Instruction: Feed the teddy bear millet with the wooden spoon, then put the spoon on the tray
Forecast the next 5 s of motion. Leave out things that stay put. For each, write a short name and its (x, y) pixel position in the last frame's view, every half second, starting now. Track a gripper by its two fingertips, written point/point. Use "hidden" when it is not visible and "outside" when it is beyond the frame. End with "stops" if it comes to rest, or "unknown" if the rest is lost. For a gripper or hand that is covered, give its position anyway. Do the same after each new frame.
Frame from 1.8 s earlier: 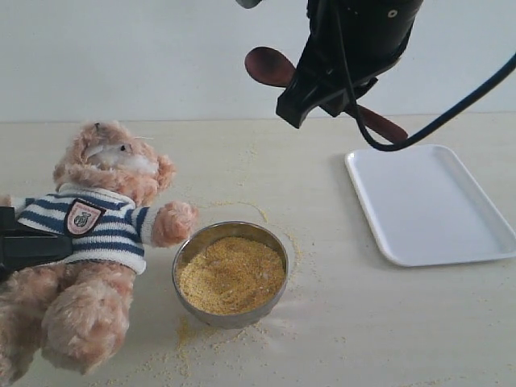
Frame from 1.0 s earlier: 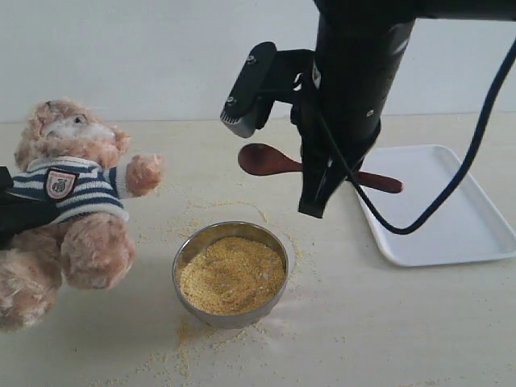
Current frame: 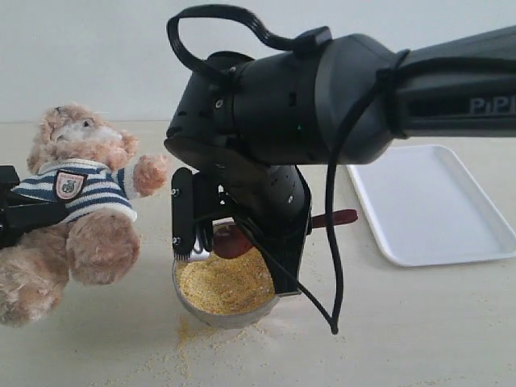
dark wooden spoon: (279, 231) (270, 246) (270, 254) (278, 246) (281, 236) (287, 233) (293, 229) (294, 233) (293, 238) (292, 244) (287, 252)
robot's right gripper: (293, 235)/(292, 225) (296, 257)/(295, 247) (285, 251)/(282, 241) (289, 266)/(286, 255) (295, 230)/(291, 220) (294, 240)/(290, 231) (303, 238)/(299, 228) (304, 233)/(301, 223) (303, 237)/(301, 228) (309, 252)/(306, 242) (303, 259)/(300, 249)

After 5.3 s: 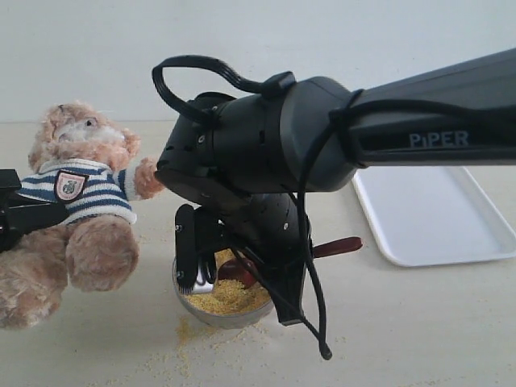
teddy bear in striped sweater: (71, 214) (71, 214) (78, 223) (89, 239) (89, 258) (93, 298) (95, 295) (97, 293) (97, 289) stops
dark wooden spoon: (285, 259) (283, 268) (285, 260) (294, 256) (292, 258) (281, 210) (234, 195) (186, 181) (173, 198) (167, 191) (164, 179)
robot's left gripper: (62, 223)/(71, 211) (62, 223)/(71, 211) (62, 223)/(72, 211) (83, 244)/(92, 232) (84, 259)/(93, 247) (85, 305)/(95, 292) (90, 302)/(100, 289) (90, 301)/(100, 287) (91, 296)/(100, 282) stops
robot's right gripper: (300, 268)/(298, 258) (299, 279)/(297, 269) (294, 266)/(293, 255) (308, 267)/(309, 257) (304, 270)/(305, 260) (295, 222)/(296, 212) (271, 213)/(274, 203) (201, 196)/(206, 188) (188, 213)/(193, 204) (183, 207)/(188, 198) (186, 189)/(188, 179)

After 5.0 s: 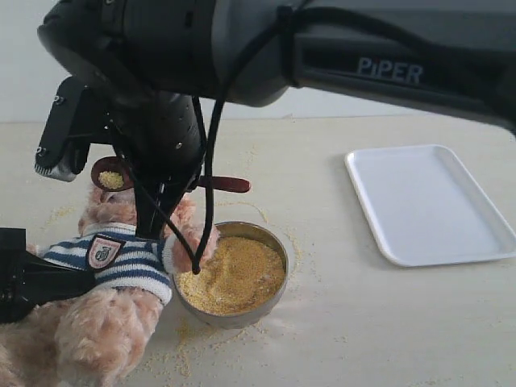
teddy bear in striped sweater: (97, 288) (97, 288) (97, 288) (97, 288) (97, 289) (97, 289) (98, 283) (100, 279) stops
dark wooden spoon: (164, 179) (191, 190) (173, 189) hidden hidden (179, 171) hidden (296, 98) (460, 158) (462, 163) (437, 190)
robot's left gripper: (92, 294)/(101, 281) (92, 294)/(101, 280) (92, 294)/(101, 280) (92, 294)/(101, 281) (92, 292)/(101, 280) (92, 292)/(101, 280) (94, 286)/(102, 275) stops
robot's right gripper: (186, 189)/(188, 179) (211, 200)/(211, 190) (191, 182)/(191, 171) (187, 178)/(186, 167) (180, 170)/(178, 159) (180, 171)/(178, 160) (182, 174)/(181, 163) (279, 117)/(286, 108) (491, 184)/(501, 178) (467, 168)/(477, 166) (434, 203)/(442, 202)

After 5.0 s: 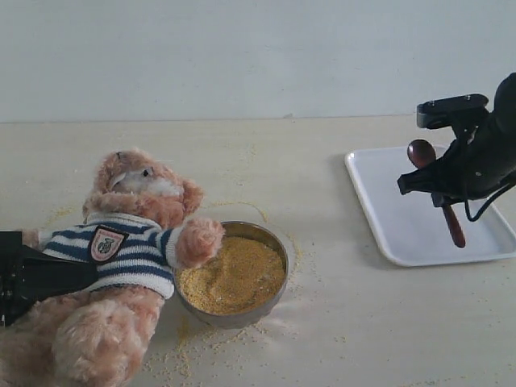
teddy bear in striped sweater: (99, 277) (98, 277) (98, 277) (95, 256) (92, 233) (88, 224) (86, 223) (85, 224) (85, 225) stops
dark wooden spoon: (437, 190) (428, 198) (423, 203) stops
robot's left gripper: (95, 284)/(103, 273) (95, 283)/(103, 272) (95, 282)/(103, 272) (94, 275)/(102, 264) (89, 233)/(97, 222) (83, 226)/(91, 216) (83, 226)/(91, 215) (82, 225)/(91, 215) (80, 226)/(89, 217) stops
robot's right gripper: (434, 203)/(442, 202) (425, 209)/(433, 208) (419, 211)/(440, 208) (459, 119)/(460, 119) outside outside outside outside stops

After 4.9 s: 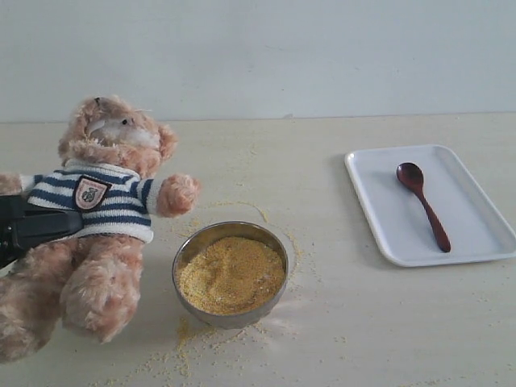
teddy bear in striped sweater: (83, 227) (87, 232) (81, 230) (76, 205) (86, 218) (90, 231) (110, 236) (115, 237) stops
robot's left gripper: (78, 226)/(88, 219) (82, 231)/(92, 225) (78, 228)/(88, 222) (68, 205)/(79, 201) (80, 219)/(91, 216) (84, 231)/(94, 228) (75, 235)/(107, 228) (71, 216)/(102, 219) outside outside outside

